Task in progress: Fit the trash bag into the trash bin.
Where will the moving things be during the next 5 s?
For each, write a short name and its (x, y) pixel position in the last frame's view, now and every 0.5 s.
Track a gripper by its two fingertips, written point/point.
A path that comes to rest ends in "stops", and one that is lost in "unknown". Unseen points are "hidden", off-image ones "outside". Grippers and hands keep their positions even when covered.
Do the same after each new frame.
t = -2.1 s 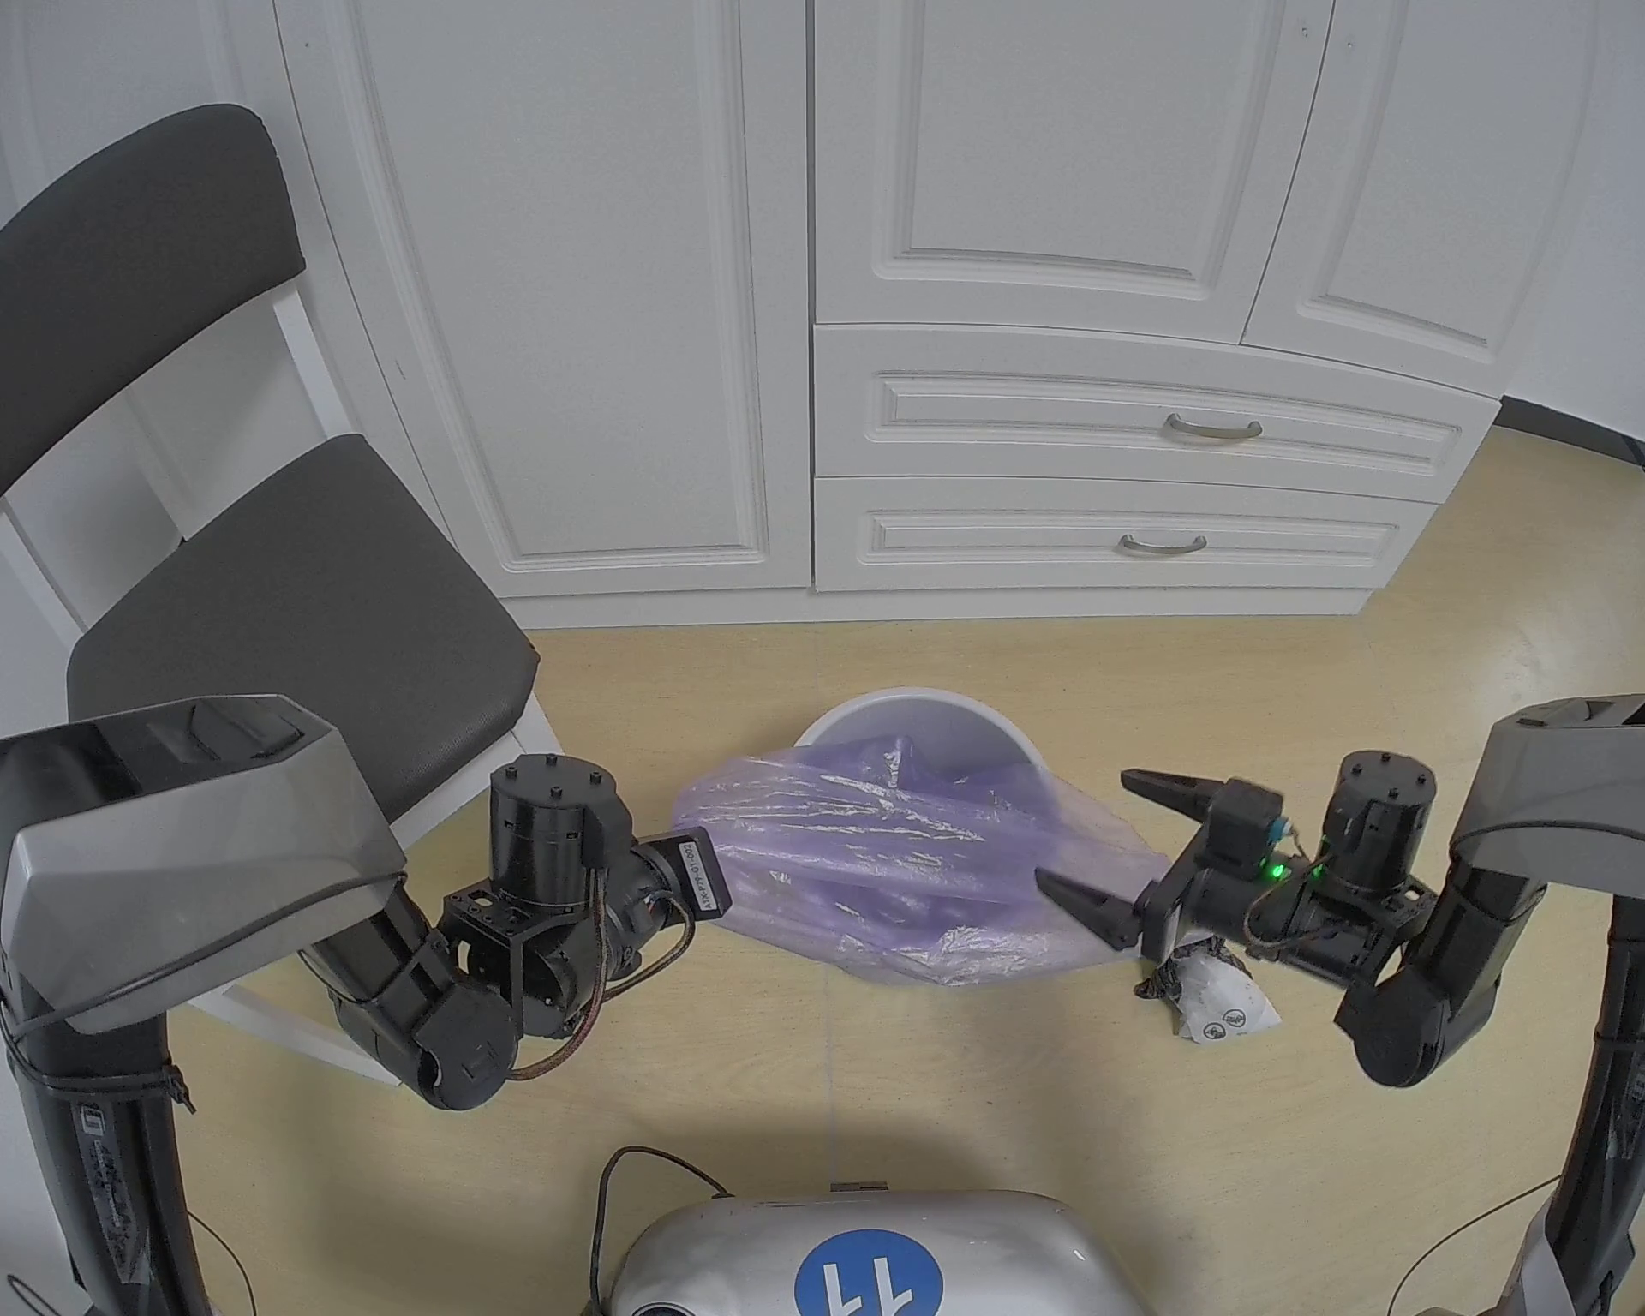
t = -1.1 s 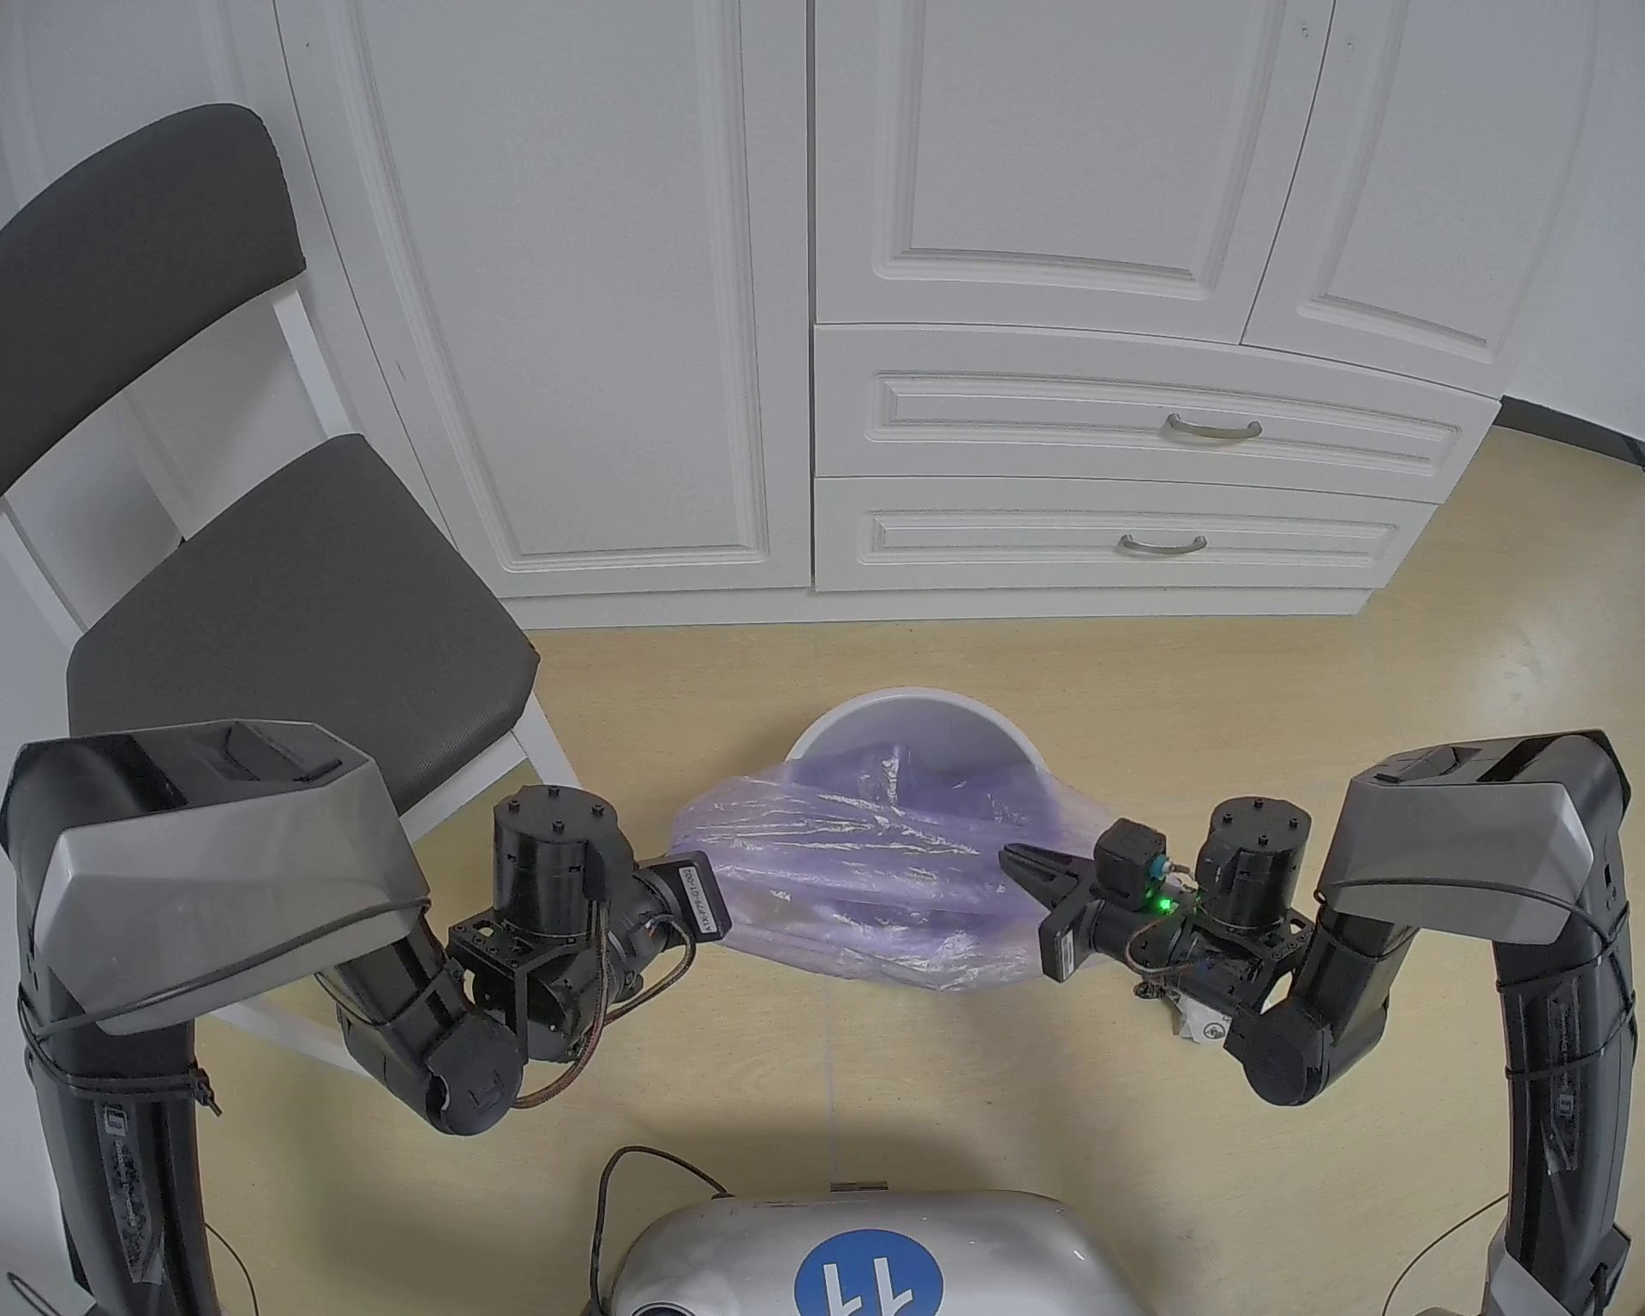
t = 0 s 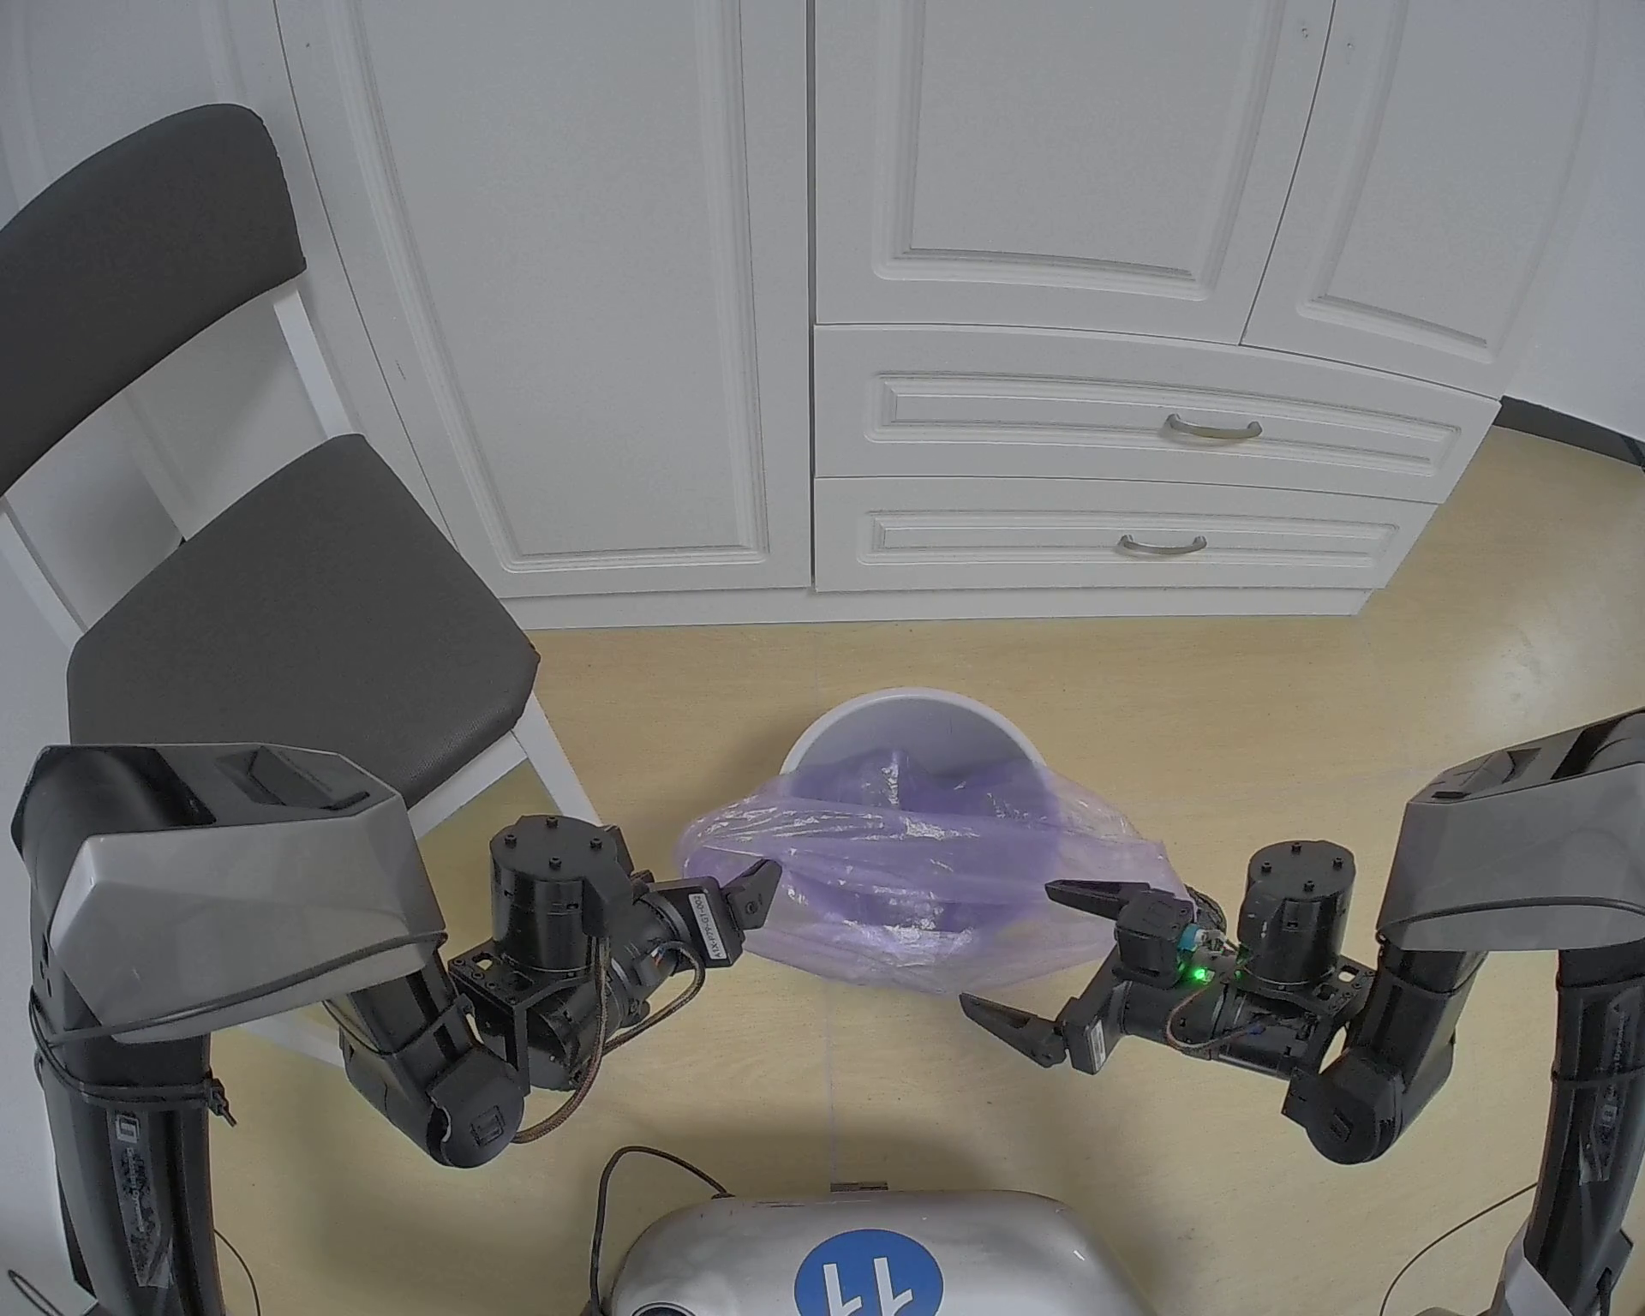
translucent purple trash bag: (912, 871) (912, 871) (910, 865) (927, 812) (934, 782) (929, 780) (927, 773) (925, 769) (925, 769) (925, 769) (936, 783)
robot's left gripper: (652, 884)/(772, 869) (658, 882)/(778, 868) (668, 911)/(789, 906) (659, 950)/(778, 977) (670, 951)/(790, 985) (674, 951)/(793, 986) (678, 956)/(797, 992) (678, 962)/(798, 997) (678, 965)/(797, 1000) (664, 943)/(785, 977) (644, 890)/(770, 924)
robot's right gripper: (969, 1000)/(1051, 894) (933, 898)/(1029, 834) (970, 813)/(975, 811) (937, 670)/(942, 668) (915, 671)/(924, 669) (890, 622)/(982, 619) (941, 677)/(1032, 670) (940, 940)/(1011, 856) (919, 974)/(986, 888) (914, 925)/(920, 921) (910, 945)/(915, 941)

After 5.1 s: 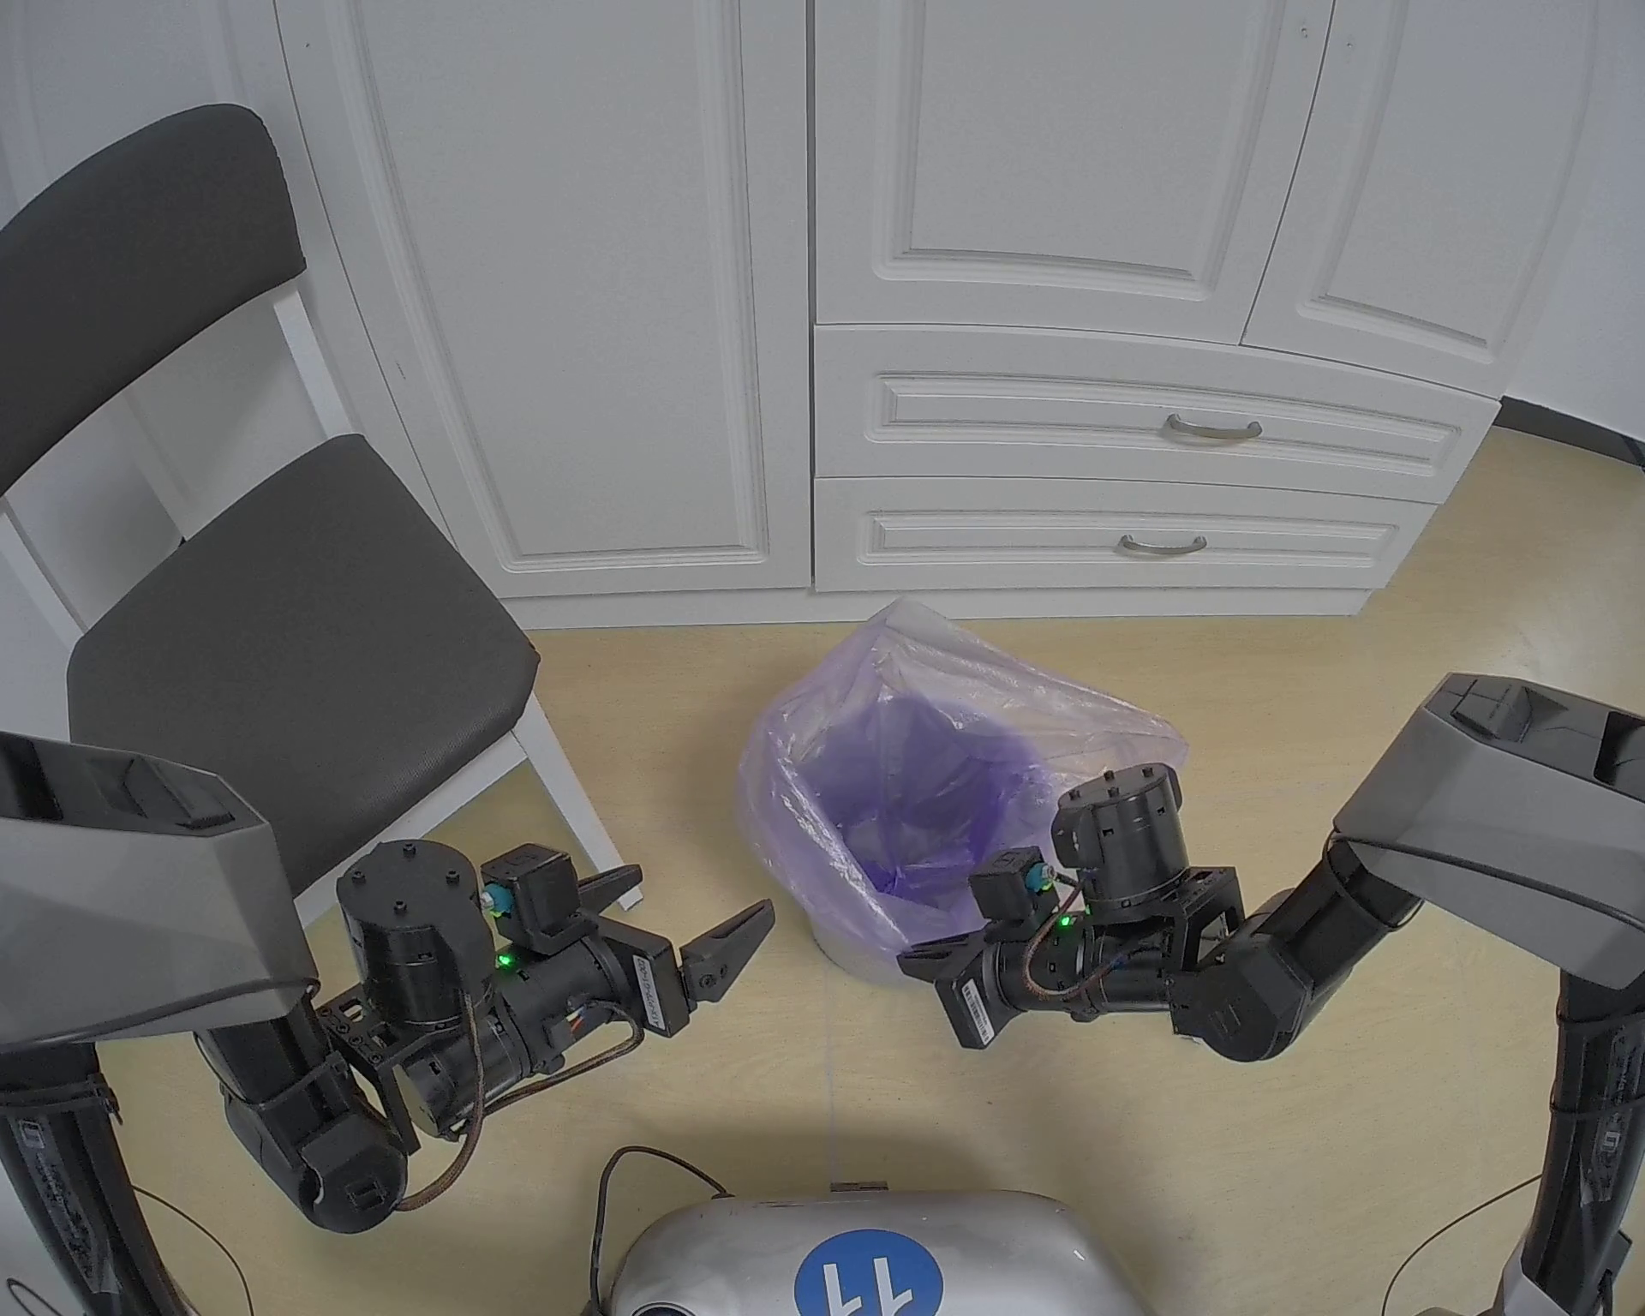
translucent purple trash bag: (938, 787) (945, 796) (944, 799) (947, 804) (952, 810) (938, 831) (919, 840) (916, 839) (922, 838) stops
robot's left gripper: (640, 882)/(766, 916) (642, 871)/(769, 904) (689, 849)/(825, 878) (727, 789)/(874, 818) (729, 818)/(868, 853) (613, 898)/(741, 939) (599, 883)/(718, 908) (580, 866)/(699, 883) (682, 839)/(819, 872) (721, 799)/(850, 811) (663, 763)/(785, 750)
robot's right gripper: (905, 961)/(909, 957) (844, 1011)/(908, 956) (830, 1043)/(924, 954) (941, 924)/(1040, 847) (1097, 845)/(1185, 794) (1092, 901)/(1176, 850) (1073, 936)/(1154, 884) (1095, 905)/(1175, 856) (1080, 837)/(1165, 811) (1068, 776)/(1154, 770) (1055, 732)/(1137, 740)

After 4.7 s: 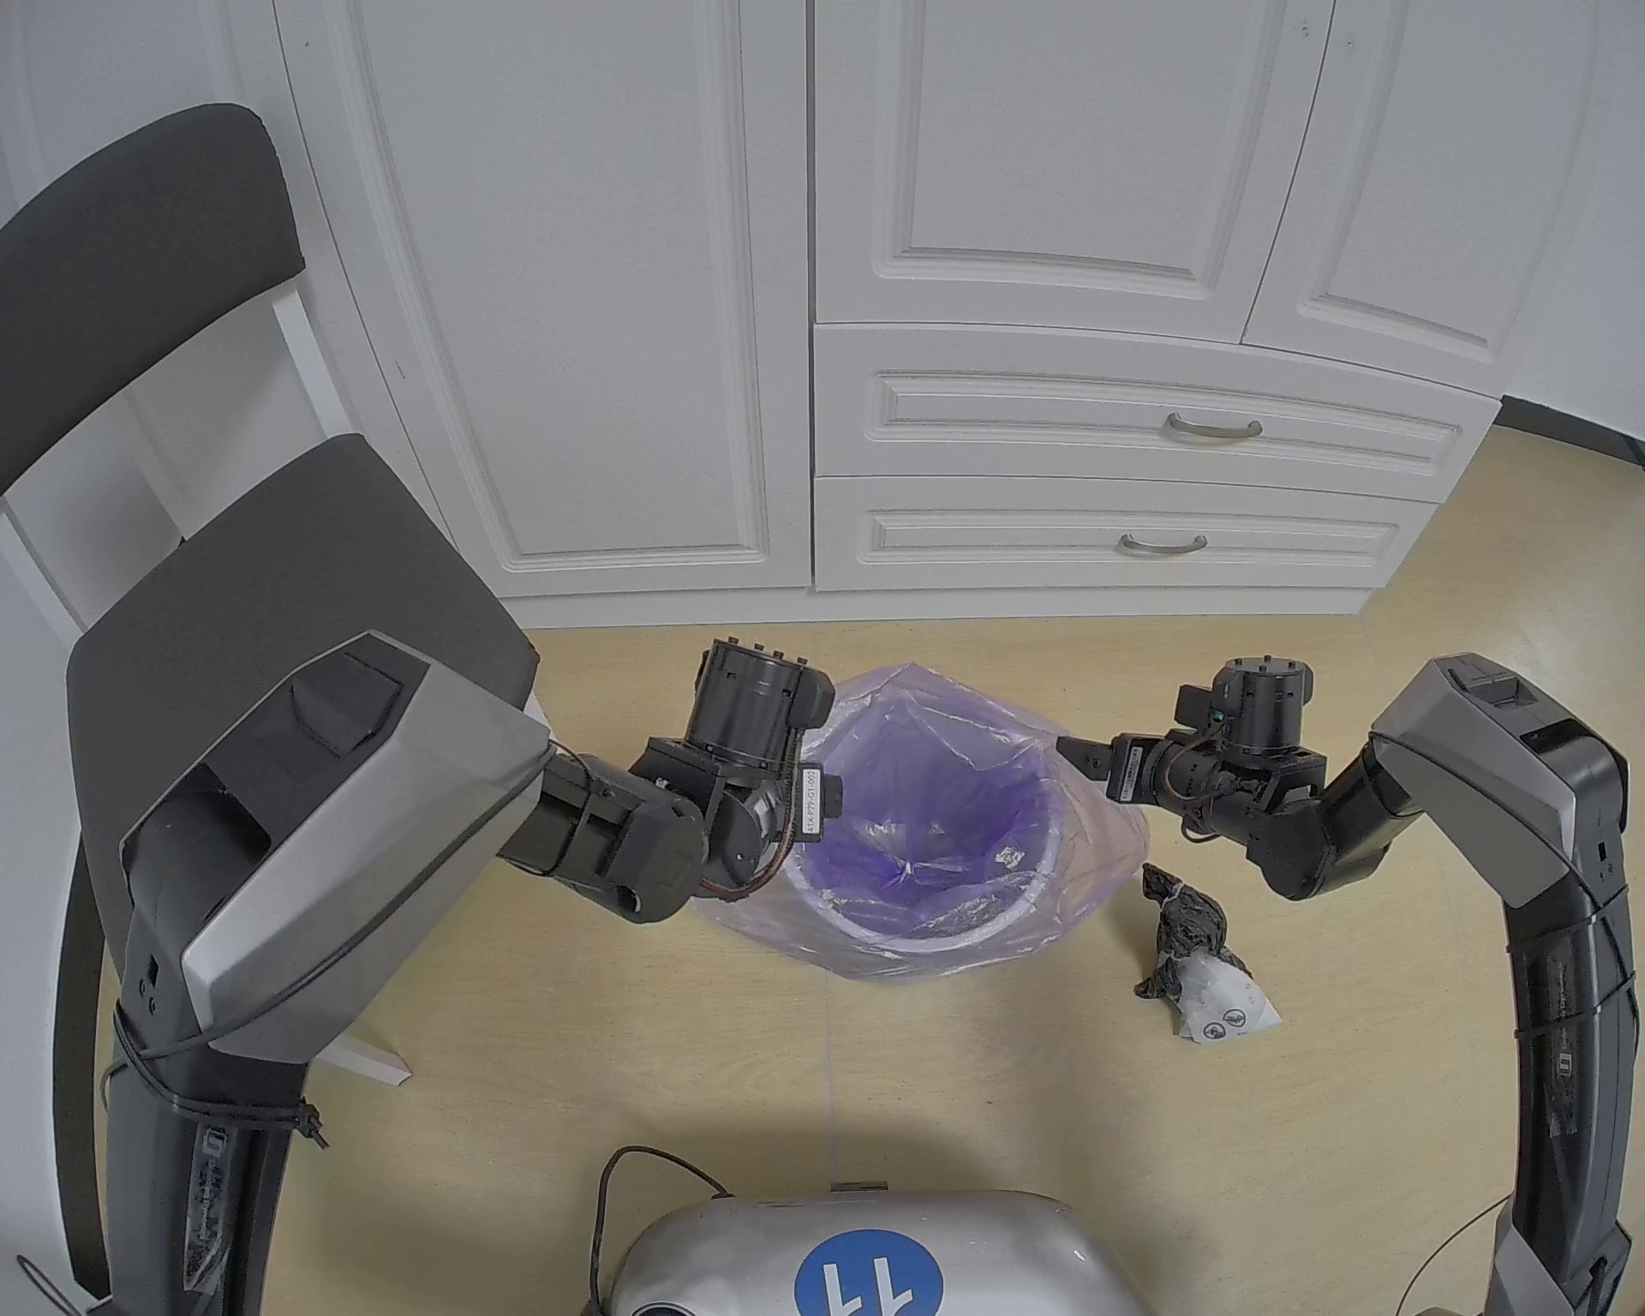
robot's left gripper: (690, 786)/(816, 788) (666, 749)/(784, 732) (663, 732)/(772, 710) (649, 741)/(754, 713) (662, 718)/(766, 687) (667, 716)/(771, 686) (679, 711)/(792, 687) (643, 791)/(760, 783) (637, 823)/(748, 810) (638, 864)/(742, 853) (626, 846)/(732, 833)
robot's right gripper: (1064, 744)/(1148, 749) (1055, 737)/(1136, 746) (1054, 725)/(1127, 749) (1045, 705)/(1107, 743) (1031, 667)/(1087, 710) (1017, 728)/(1078, 769) (1027, 774)/(1096, 809) (1039, 803)/(1116, 829) (1039, 803)/(1116, 829) (1038, 819)/(1116, 841) (1043, 853)/(1124, 864)

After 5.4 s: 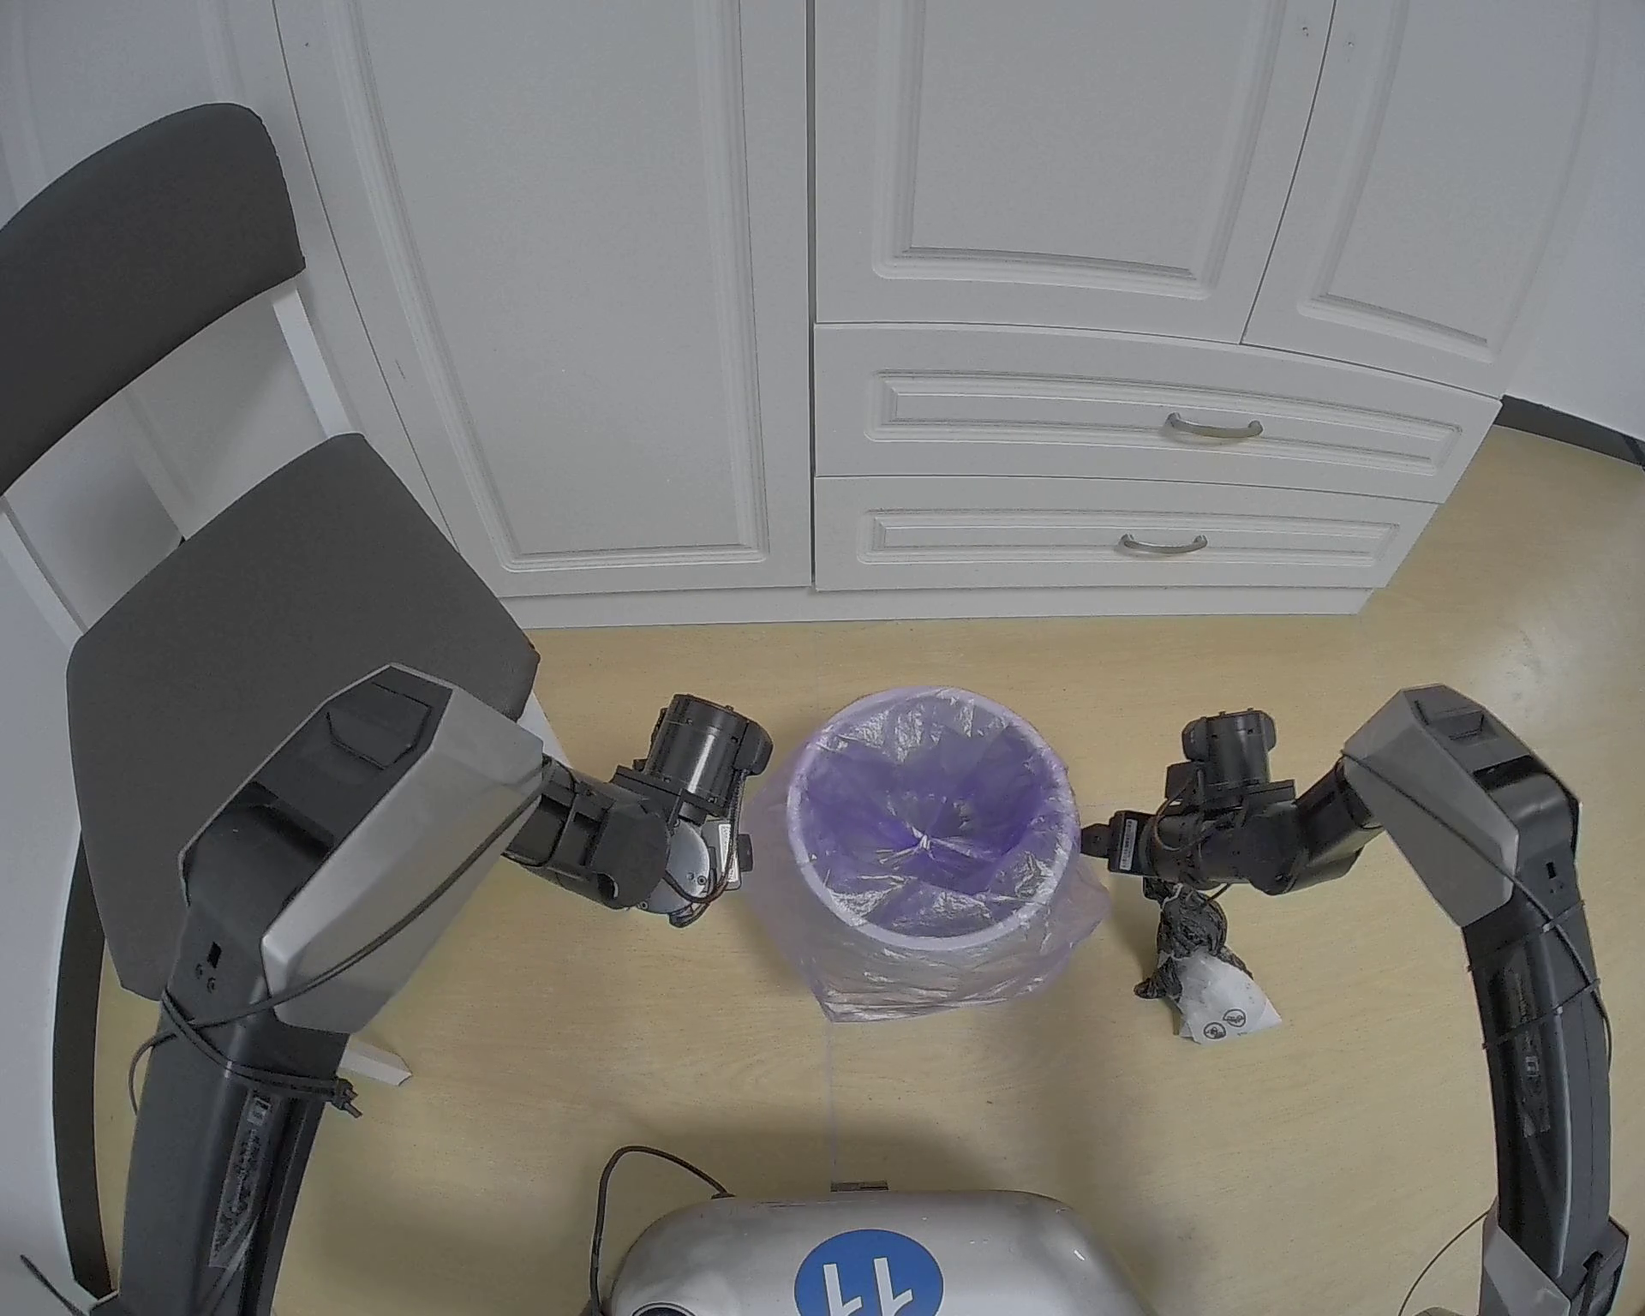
robot's left gripper: (608, 866)/(722, 859) (589, 865)/(720, 863) (595, 850)/(740, 846) (578, 858)/(734, 852) (602, 851)/(760, 851) (591, 835)/(749, 836) (593, 824)/(752, 822) (591, 822)/(749, 820) (593, 830)/(751, 829) (587, 818)/(747, 816) (576, 803)/(738, 799)
robot's right gripper: (1072, 845)/(1153, 856) (1133, 805)/(1218, 814) (1145, 779)/(1233, 785) (1142, 805)/(1240, 820) (1100, 804)/(1202, 838) (1025, 831)/(1130, 875) (981, 869)/(1081, 915) (1016, 930)/(1125, 958) (1006, 901)/(1117, 933) (1113, 624)/(1213, 699) (1223, 320)/(1292, 424)

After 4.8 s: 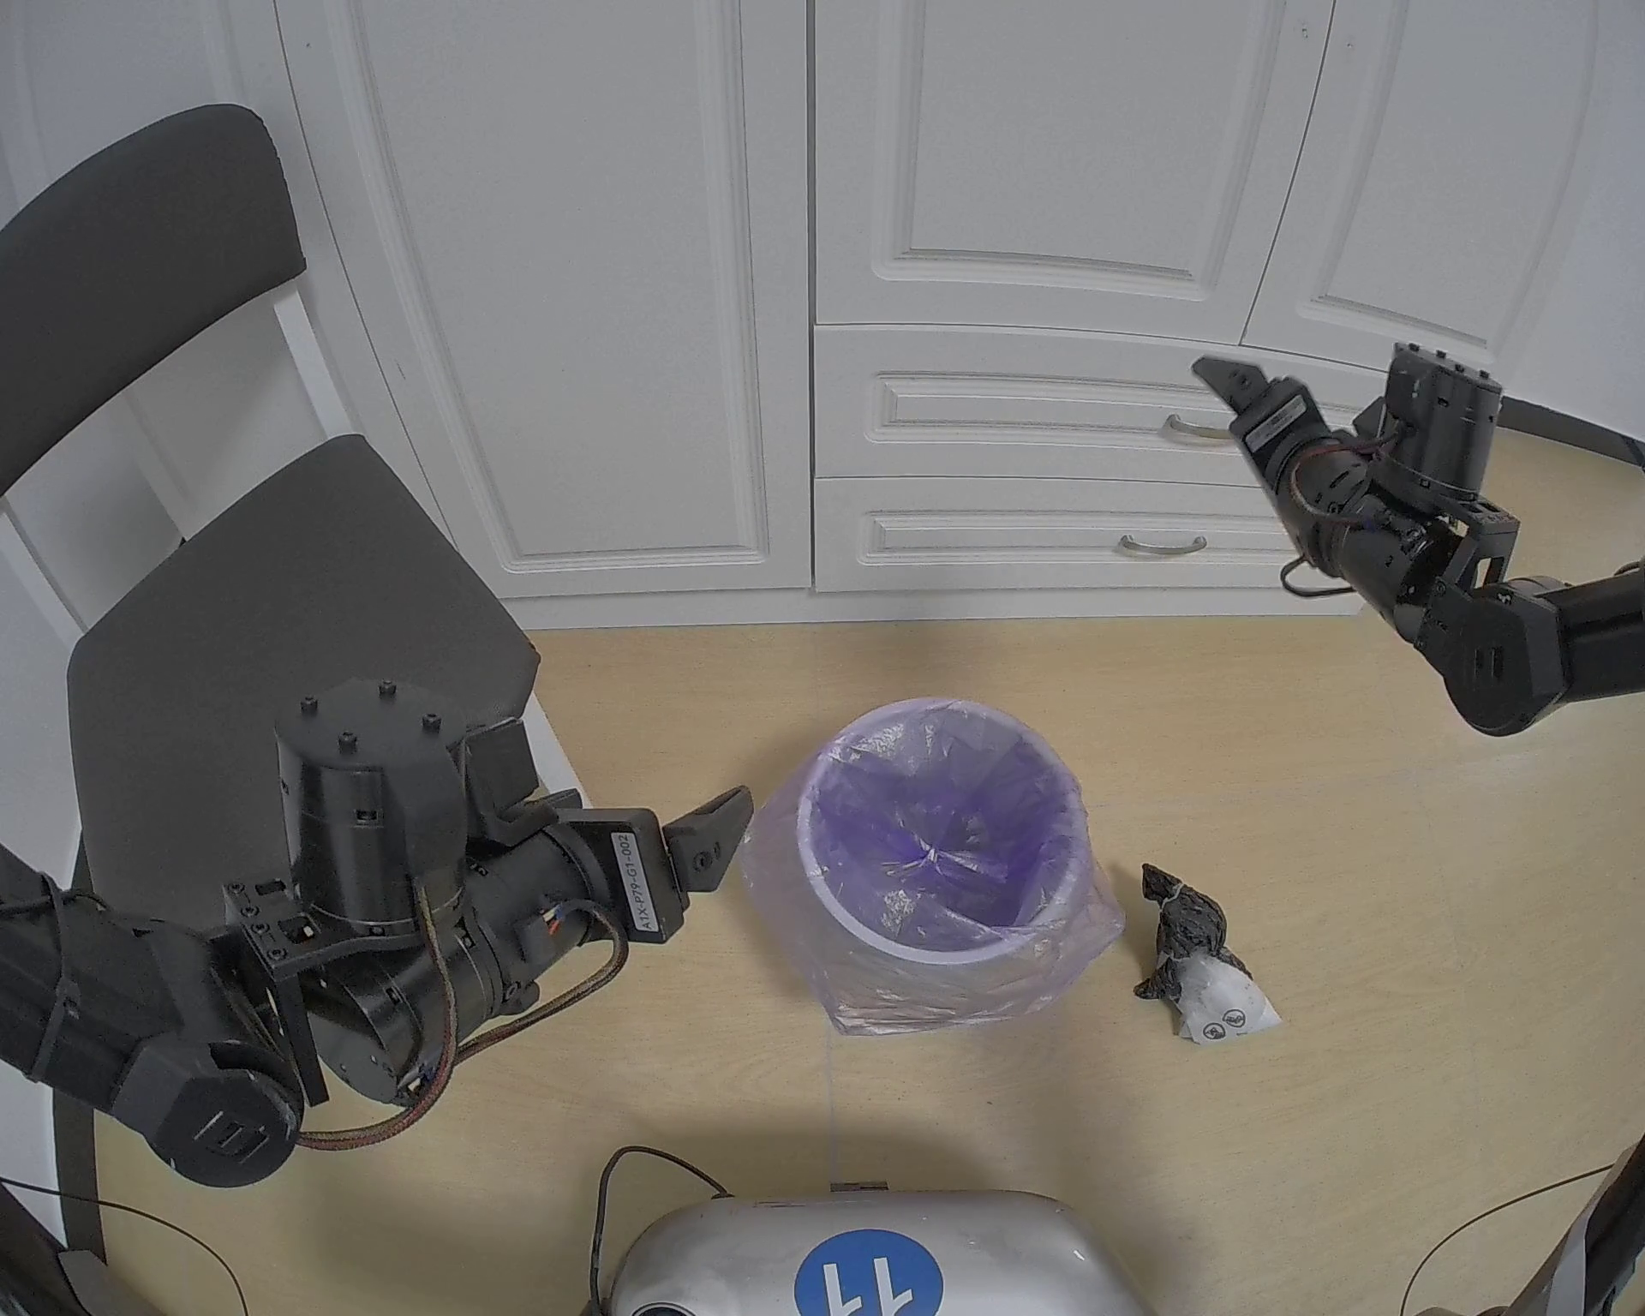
robot's left gripper: (580, 810)/(741, 807) (572, 795)/(734, 790) (571, 789)/(734, 783) (577, 794)/(742, 790) (578, 799)/(743, 796) (579, 807)/(743, 805) (579, 809)/(743, 808) (582, 814)/(746, 813) (594, 823)/(756, 824) (606, 839)/(765, 844) (618, 844)/(774, 850)
robot's right gripper: (1204, 366)/(1270, 475) (1239, 324)/(1311, 418) (1276, 305)/(1346, 398) (1294, 291)/(1359, 385) (1250, 522)/(1334, 568) (1246, 758)/(1330, 757) (1216, 852)/(1298, 849) (1189, 873)/(1268, 876) (1160, 876)/(1237, 893) (1140, 915)/(1218, 922) (1138, 945)/(1216, 943)

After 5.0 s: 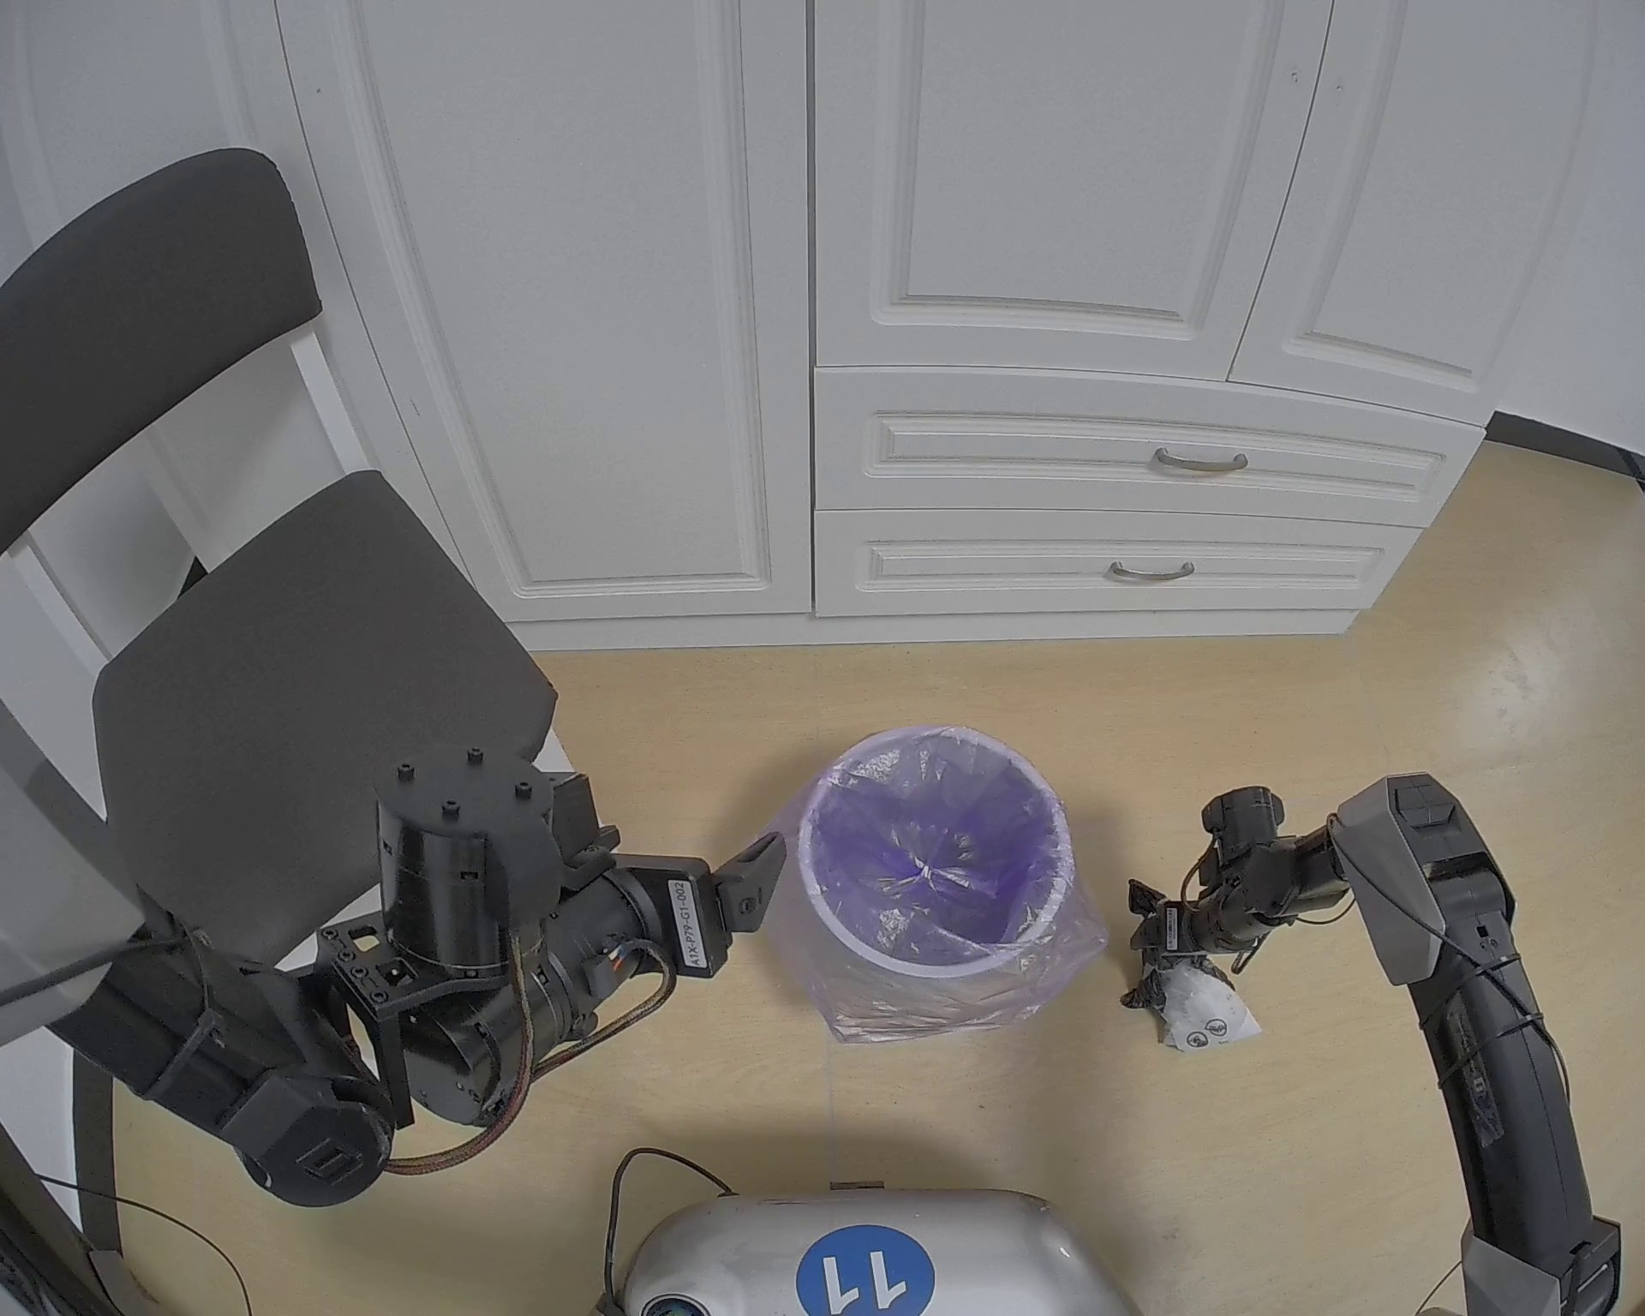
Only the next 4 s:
crumpled black and white bag: (1185, 974) (1177, 966) (1194, 862) (1196, 747) (1114, 659) (1012, 675) (985, 750) (957, 824) (941, 869)
robot's left gripper: (618, 844)/(774, 850) (616, 842)/(772, 849) (576, 786)/(738, 792) (529, 735)/(696, 738) (459, 692)/(630, 700) (421, 671)/(591, 676) (423, 678)/(591, 684) (433, 691)/(600, 700) unknown
robot's right gripper: (1138, 945)/(1216, 943) (1183, 941)/(1187, 941) (1210, 855)/(1214, 856) (1235, 725)/(1239, 726) (1142, 620)/(1148, 620) (985, 758)/(990, 756) (983, 790)/(987, 791) (960, 808)/(963, 808) unknown

